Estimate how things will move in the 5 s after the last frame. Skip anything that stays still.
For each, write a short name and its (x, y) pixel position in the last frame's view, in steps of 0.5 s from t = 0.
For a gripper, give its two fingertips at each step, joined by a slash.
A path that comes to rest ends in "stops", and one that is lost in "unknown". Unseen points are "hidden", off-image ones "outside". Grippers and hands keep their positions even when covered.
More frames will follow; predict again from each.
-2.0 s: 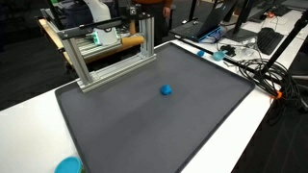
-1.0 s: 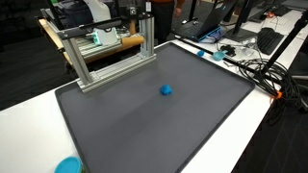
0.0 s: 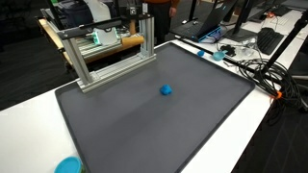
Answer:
wooden roller with handle: (132, 35) (132, 35) (132, 35) (132, 35) (132, 35) (133, 35) (134, 34) (149, 34) (160, 43) (167, 57) (168, 72)
gripper: outside (121, 3)/(141, 0) (122, 6)/(141, 3) (124, 7)/(143, 6) (123, 11)/(141, 11) (127, 15)/(137, 15) (127, 14)/(137, 14) (139, 5)/(149, 3) (160, 24)/(169, 22) (164, 35)/(172, 33) (165, 56)/(173, 53)

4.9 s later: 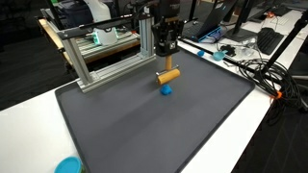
wooden roller with handle: (168, 70) (168, 78) (168, 80) (168, 81) (169, 82) (169, 83) (171, 84) (173, 84) (179, 89) (184, 90) (185, 82)
gripper: (165, 52)/(173, 49) (165, 61)/(174, 58) (165, 64)/(173, 61) (165, 65)/(174, 63) (166, 66)/(175, 64) (166, 66)/(176, 64) (168, 67)/(178, 65) (170, 67)/(179, 64) (177, 72)/(184, 69) (179, 74)/(187, 70) (179, 61)/(185, 56)

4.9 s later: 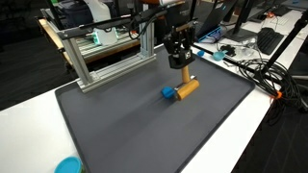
wooden roller with handle: (186, 83) (181, 80) (176, 76) (168, 72) (168, 73) (169, 79) (169, 82) (169, 84) (171, 84) (171, 84) (168, 86)
gripper: (180, 64)/(187, 59) (175, 60)/(181, 55) (172, 60)/(175, 55) (170, 51)/(169, 46) (172, 54)/(168, 49) (174, 60)/(169, 55) (175, 65)/(169, 60) (176, 68)/(169, 64) (178, 68)/(170, 63) (179, 67)/(172, 63) (176, 69)/(169, 64)

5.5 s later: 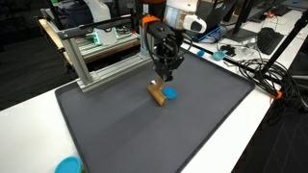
wooden roller with handle: (158, 91) (159, 83) (167, 75) (170, 79) (173, 85) (177, 90) (177, 92) (176, 92) (174, 92) (175, 93) (184, 92)
gripper: (166, 75)/(161, 69) (162, 66)/(158, 59) (168, 55)/(164, 49) (171, 63)/(168, 56) (174, 68)/(172, 61) (177, 74)/(177, 67) (178, 74)/(177, 68) (176, 74)/(176, 68) (173, 76)/(174, 70) (171, 77)/(173, 70) (186, 75)/(187, 68)

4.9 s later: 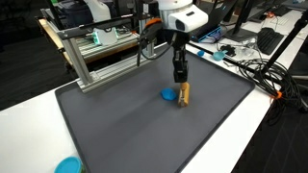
wooden roller with handle: (183, 93) (181, 91) (171, 90) (169, 90) (167, 90) (163, 89) (158, 89) (158, 88) (162, 88) (164, 90) (173, 91)
gripper: (180, 76)/(181, 69) (172, 73)/(174, 67) (170, 73)/(173, 67) (169, 73)/(171, 67) (168, 74)/(170, 67) (165, 73)/(168, 67) (156, 73)/(160, 67) (157, 72)/(161, 66) (161, 73)/(163, 66) (164, 74)/(167, 68) (172, 74)/(174, 67)

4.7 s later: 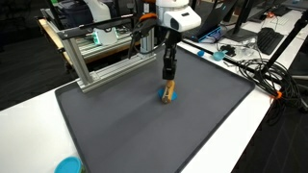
wooden roller with handle: (168, 90) (176, 92) (176, 93) (175, 80) (169, 76) (166, 78) (168, 81) (169, 81) (169, 81) (169, 83) (167, 85)
gripper: (169, 74)/(171, 67) (176, 75)/(177, 69) (175, 76)/(175, 69) (174, 59)/(169, 53) (170, 58)/(164, 52) (172, 64)/(166, 58) (174, 68)/(167, 62) (176, 67)/(169, 62) (177, 68)/(169, 63) (175, 69)/(168, 64) (176, 71)/(169, 65)

